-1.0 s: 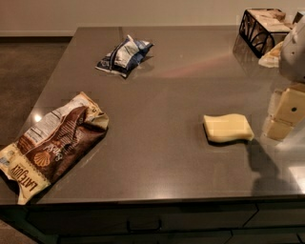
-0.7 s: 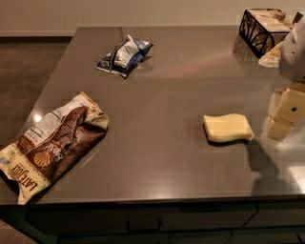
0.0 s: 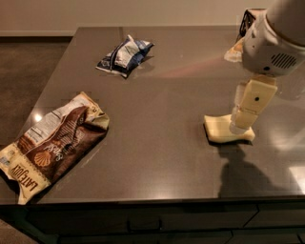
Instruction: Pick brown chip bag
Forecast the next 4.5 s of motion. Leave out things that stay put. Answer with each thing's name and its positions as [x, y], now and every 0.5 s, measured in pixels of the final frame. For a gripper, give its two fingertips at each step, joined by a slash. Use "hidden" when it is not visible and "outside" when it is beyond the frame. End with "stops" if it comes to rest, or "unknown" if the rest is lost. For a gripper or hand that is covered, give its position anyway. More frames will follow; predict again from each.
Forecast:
brown chip bag: [53, 145] [53, 145] [53, 145] [53, 145] [53, 145] [53, 145] [53, 145] [55, 143] [64, 139] [89, 115]
robot gripper: [236, 131]/[226, 59] [199, 126]/[185, 55] [160, 129]/[148, 60] [129, 136]/[121, 70] [111, 145]/[103, 80] [95, 150]/[87, 89] [86, 142]/[82, 96] [84, 130]/[83, 103] [92, 115]/[93, 107] [106, 89]/[108, 82]

